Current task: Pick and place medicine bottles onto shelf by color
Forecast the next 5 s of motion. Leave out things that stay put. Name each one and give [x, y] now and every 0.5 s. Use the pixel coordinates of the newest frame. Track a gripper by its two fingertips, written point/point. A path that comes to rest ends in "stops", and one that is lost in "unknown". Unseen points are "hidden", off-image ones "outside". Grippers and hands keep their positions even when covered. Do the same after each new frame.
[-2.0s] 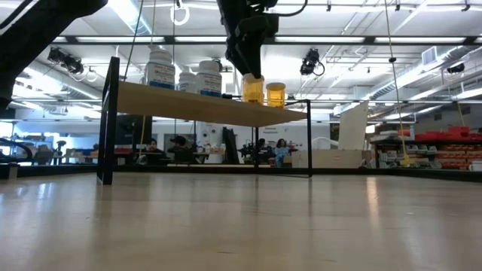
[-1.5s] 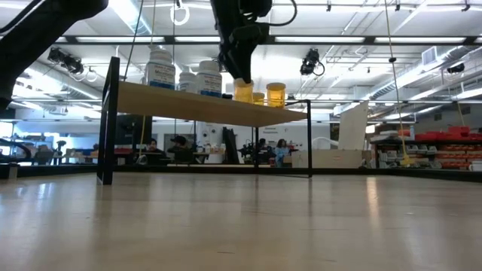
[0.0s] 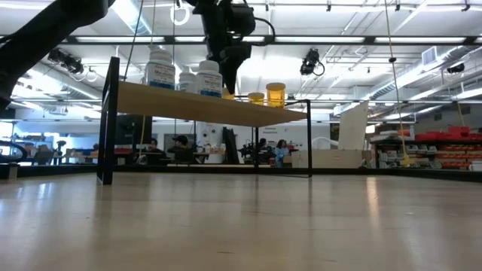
amber pill bottle: hidden hidden hidden hidden hidden hidden hidden hidden hidden [467, 81] [335, 63]
robot's left gripper: [223, 97]/[232, 95] [224, 71]/[236, 65] [215, 18]/[229, 3] outside outside outside outside outside outside outside outside
robot's right gripper: outside outside outside outside/[368, 18] outside/[409, 91] outside/[470, 134] outside/[466, 133] outside/[477, 131] outside outside/[456, 73] [338, 29]/[321, 49]

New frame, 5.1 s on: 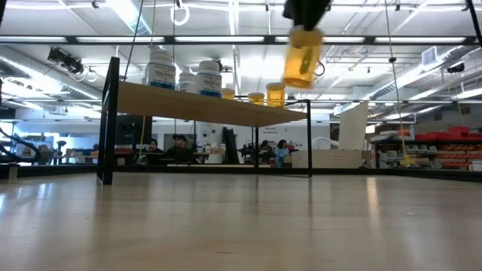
amber pill bottle: [302, 58] [274, 69] [257, 78] [257, 83] [255, 81] [254, 81] [255, 84] [257, 88] stops
robot's right gripper: [313, 33]/[302, 49] [265, 60]/[268, 66] [257, 65]/[260, 70] [258, 69]/[261, 74] [258, 69]/[260, 73] [254, 66]/[256, 72] [257, 66]/[259, 73] [249, 66]/[253, 71] [255, 54]/[259, 61] [273, 38]/[278, 45] [297, 11]/[305, 17]

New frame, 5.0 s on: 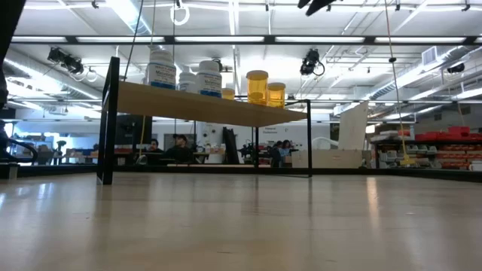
amber pill bottle: [257, 88] [257, 88] [257, 88] [257, 88] [257, 88] [256, 88] [252, 90] [248, 91] stops
robot's left gripper: outside [272, 27]/[279, 7] [263, 55]/[266, 42] [261, 75]/[265, 68] [257, 82]/[261, 76] [257, 82]/[260, 77] [251, 85]/[255, 81] [245, 88]/[249, 85] [244, 79]/[248, 75] [250, 34]/[259, 25] outside
robot's right gripper: [297, 11]/[305, 17] outside outside/[328, 3] outside/[328, 3] outside/[328, 3] outside/[328, 3] outside/[328, 4] [321, 0]/[329, 4] [321, 0]/[329, 4] [322, 2]/[330, 7] [330, 7]/[337, 14]

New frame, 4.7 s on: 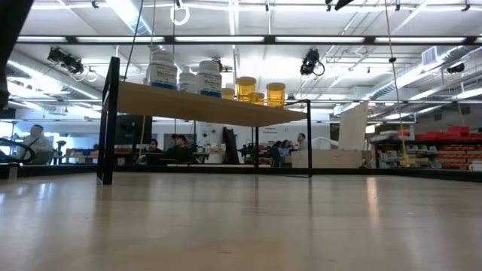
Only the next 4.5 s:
robot's left gripper: [243, 4]/outside outside outside outside outside outside outside outside [124, 30]/[124, 29] [119, 12]/[117, 9]
robot's right gripper: [324, 3]/[333, 9] [334, 6]/[339, 11] [335, 2]/[335, 2] outside outside outside [339, 20]/[339, 20] [355, 33]/[355, 33] [352, 50]/[352, 50] [354, 43]/[354, 43]

